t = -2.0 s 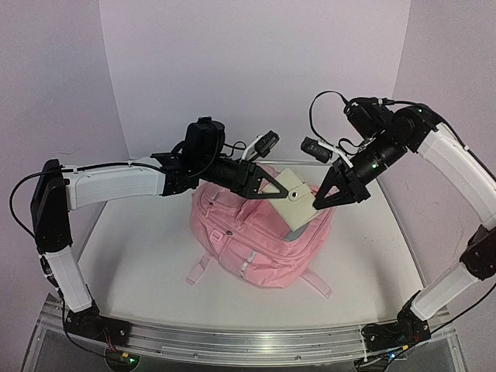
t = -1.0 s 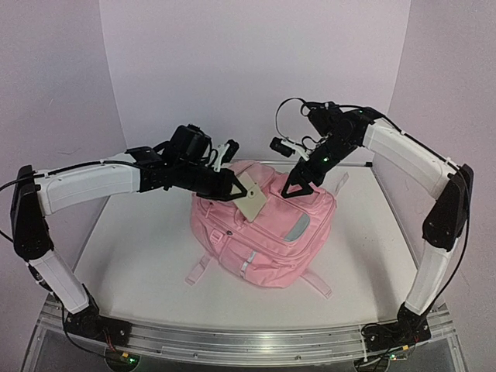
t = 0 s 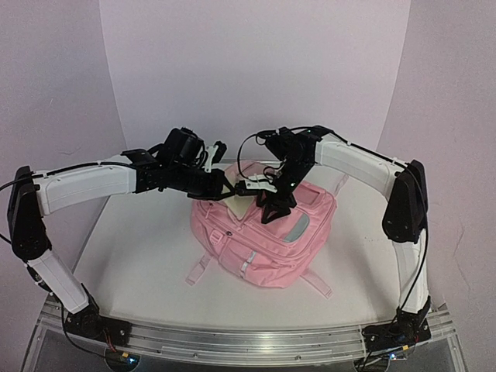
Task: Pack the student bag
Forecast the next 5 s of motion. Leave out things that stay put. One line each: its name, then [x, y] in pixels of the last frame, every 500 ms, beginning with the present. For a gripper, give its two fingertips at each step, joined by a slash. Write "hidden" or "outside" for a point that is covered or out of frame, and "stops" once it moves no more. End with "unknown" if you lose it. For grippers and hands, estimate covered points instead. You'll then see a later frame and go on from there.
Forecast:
cream snap-button wallet: [237, 195] [240, 191] [242, 188] [244, 192] [245, 197] [246, 202] [249, 203] [252, 202] [254, 203] [255, 203] [258, 205]
left gripper: [236, 193]/[232, 191] [237, 189]/[234, 188] [240, 186]/[236, 185] [242, 191]/[239, 189] [243, 195]/[241, 194] [245, 200]/[243, 198] [250, 202]/[247, 200] [254, 203]/[252, 201] [256, 204]/[254, 202] [257, 204]/[255, 202] [261, 206]/[258, 205]
right gripper: [263, 222]/[257, 205] [263, 218]/[260, 207] [263, 214]/[263, 210] [274, 212]/[273, 209] [286, 211]/[284, 208] [298, 209]/[296, 206] [281, 203]/[278, 201] [284, 210]/[282, 207] [312, 224]/[310, 221] [322, 236]/[319, 233] [319, 239]/[317, 237]

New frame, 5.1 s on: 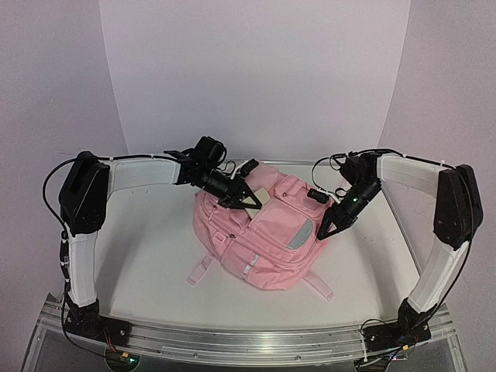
pink backpack: [263, 226] [262, 225] [257, 222] [257, 222] [257, 222] [256, 222] [255, 221] [253, 220] stops
left gripper: [261, 207]/[258, 205] [262, 207]/[257, 205] [258, 202]/[251, 200] [254, 202]/[250, 200] [246, 204]/[244, 203] [252, 211]/[250, 211] [252, 204]/[250, 204] [253, 199]/[250, 198] [263, 205]/[260, 203] [264, 209]/[260, 208] [239, 196]/[236, 197]
right gripper: [319, 239]/[317, 236] [316, 239]/[314, 236] [312, 239]/[310, 236] [312, 239]/[309, 236] [311, 241]/[309, 238] [309, 240]/[307, 237] [308, 241]/[306, 238] [308, 242]/[305, 239] [308, 242]/[305, 239] [308, 241]/[305, 238] [308, 237]/[306, 234]

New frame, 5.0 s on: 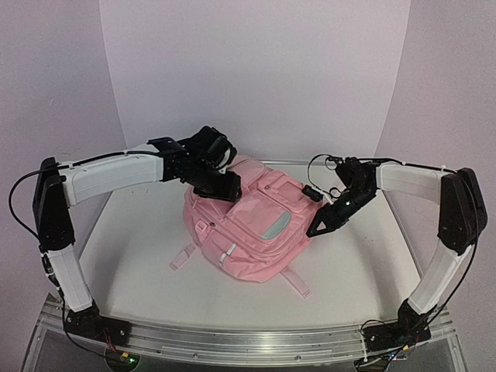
left gripper: [240, 197]/[237, 198] [222, 183]/[220, 182] [231, 186]/[229, 185] [230, 188]/[228, 187] [229, 190]/[227, 189] [229, 189]/[227, 188] [240, 197]/[237, 196] [247, 200]/[245, 199] [245, 200]/[242, 200] [241, 206]/[238, 207] [239, 204]/[236, 205]
right gripper: [308, 237]/[306, 234] [306, 235]/[304, 232] [294, 215]/[291, 212] [274, 212]/[272, 209] [255, 209]/[253, 206] [248, 205]/[246, 202] [255, 205]/[253, 202] [259, 205]/[257, 202] [257, 205]/[254, 202] [264, 203]/[263, 200] [257, 212]/[255, 209]

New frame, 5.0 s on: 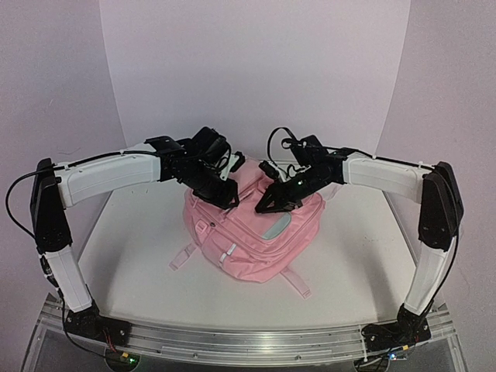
left gripper: [239, 204]/[236, 205] [243, 203]/[240, 204] [248, 210]/[246, 210] [252, 208]/[250, 208] [257, 212]/[255, 211] [268, 216]/[258, 215] [244, 189]/[227, 189] [214, 167]/[202, 166] [224, 190]/[217, 189] [235, 215]/[223, 213] [213, 179]/[199, 177]
right gripper: [257, 212]/[255, 209] [253, 213]/[250, 210] [252, 213]/[250, 210] [286, 206]/[280, 202] [306, 231]/[298, 226] [303, 237]/[296, 231] [306, 238]/[297, 232] [305, 239]/[295, 234] [305, 218]/[294, 214] [316, 173]/[301, 168] [316, 193]/[302, 187]

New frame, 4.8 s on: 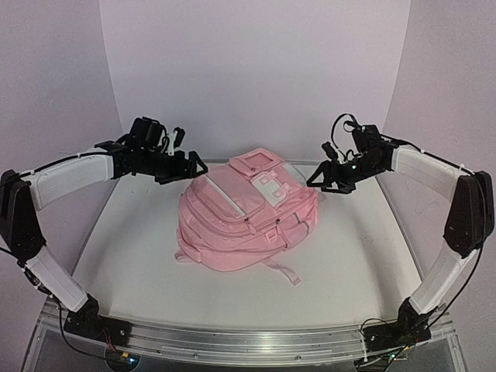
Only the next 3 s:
pink backpack: [247, 212] [249, 213] [251, 215] [253, 221] stops
left gripper: [208, 170]/[192, 169] [219, 189]/[206, 187] [231, 207]/[219, 205] [239, 218]/[222, 216] [223, 194]/[205, 193] [182, 176]/[166, 175] [154, 202]/[141, 198]
right gripper: [321, 190]/[306, 184] [310, 196]/[296, 189] [301, 201]/[289, 193] [301, 206]/[290, 195] [310, 191]/[299, 179] [338, 175]/[324, 165] [360, 199]/[343, 193]

